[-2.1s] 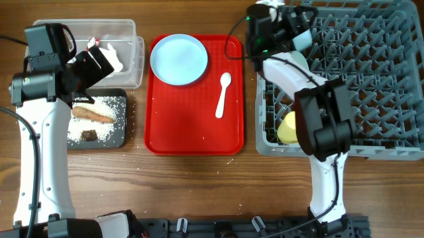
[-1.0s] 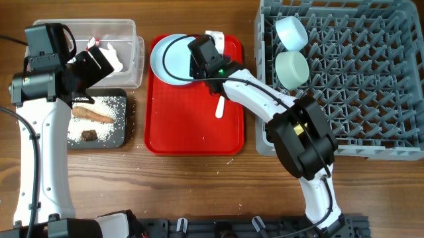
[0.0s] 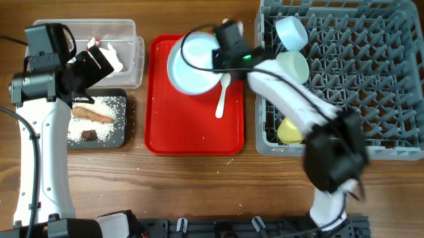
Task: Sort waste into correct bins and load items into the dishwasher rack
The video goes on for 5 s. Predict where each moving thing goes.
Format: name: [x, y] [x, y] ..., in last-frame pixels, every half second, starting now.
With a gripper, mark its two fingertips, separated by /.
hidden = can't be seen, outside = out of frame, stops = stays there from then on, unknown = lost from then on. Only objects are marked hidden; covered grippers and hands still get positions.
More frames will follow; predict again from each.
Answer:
light blue plate: [195, 63] [323, 52] [333, 61] [344, 47] [330, 55] [332, 61] [339, 61] stops
white plastic spoon: [223, 95] [223, 95] [223, 95] [223, 95] [223, 95] [223, 95] [223, 95] [223, 95] [223, 95] [226, 95] [246, 90]
robot's right gripper: [225, 57]/[225, 57] [365, 27]/[365, 27] [365, 40]/[366, 40] [377, 23]/[377, 23] [355, 32]/[364, 26] [335, 18]/[380, 4] [215, 58]/[234, 56] [210, 80]/[227, 80] [222, 82]/[233, 84] [224, 78]/[234, 80] [224, 81]/[225, 81]

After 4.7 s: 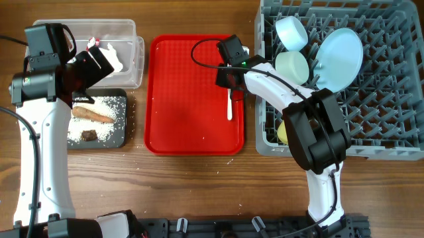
white plastic spoon: [229, 97] [258, 86] [332, 104] [328, 120] stops
robot's left gripper: [73, 83]/[104, 63] [73, 83]/[104, 63] [73, 83]/[104, 63] [73, 83]/[104, 63] [73, 83]/[104, 63] [73, 83]/[104, 63] [73, 83]/[104, 63] [73, 83]/[104, 63] [73, 83]/[104, 63] [80, 74]/[113, 60] [99, 122]/[132, 116]
robot's right gripper: [225, 79]/[230, 80] [227, 65]/[228, 65] [364, 97]/[365, 98] [355, 93]/[364, 126] [340, 98]/[377, 112] [336, 101]/[379, 105] [302, 119]/[338, 116] [299, 122]/[333, 119] stops

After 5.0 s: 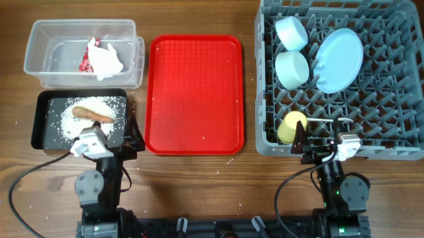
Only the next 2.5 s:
robot's left gripper: [99, 122]/[132, 116] [104, 128]/[135, 124] stops

